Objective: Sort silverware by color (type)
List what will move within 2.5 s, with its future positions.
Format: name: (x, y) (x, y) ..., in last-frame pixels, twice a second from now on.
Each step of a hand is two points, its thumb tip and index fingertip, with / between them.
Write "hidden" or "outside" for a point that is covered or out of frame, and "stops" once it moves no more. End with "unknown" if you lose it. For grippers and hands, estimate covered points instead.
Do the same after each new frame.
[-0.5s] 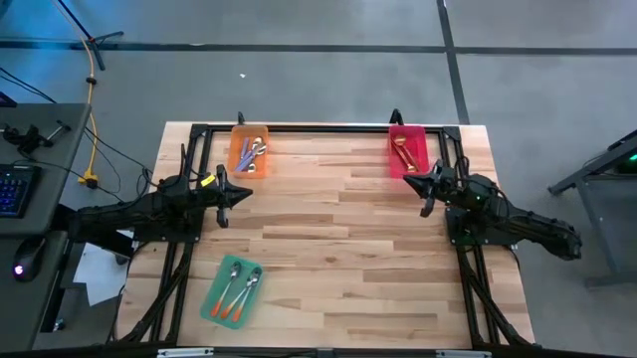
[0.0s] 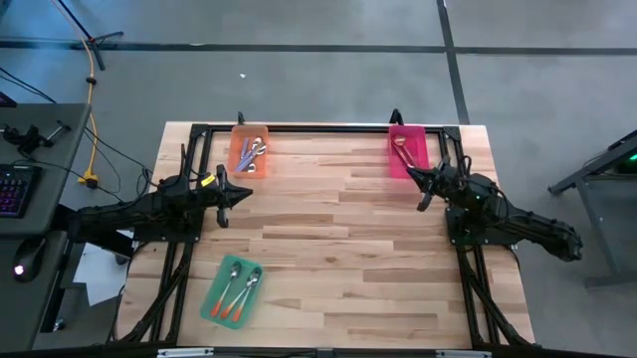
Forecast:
hand: outside outside (1, 263)/(15, 252) (11, 254)/(29, 244) (19, 248)/(39, 240) (22, 248)/(39, 241)

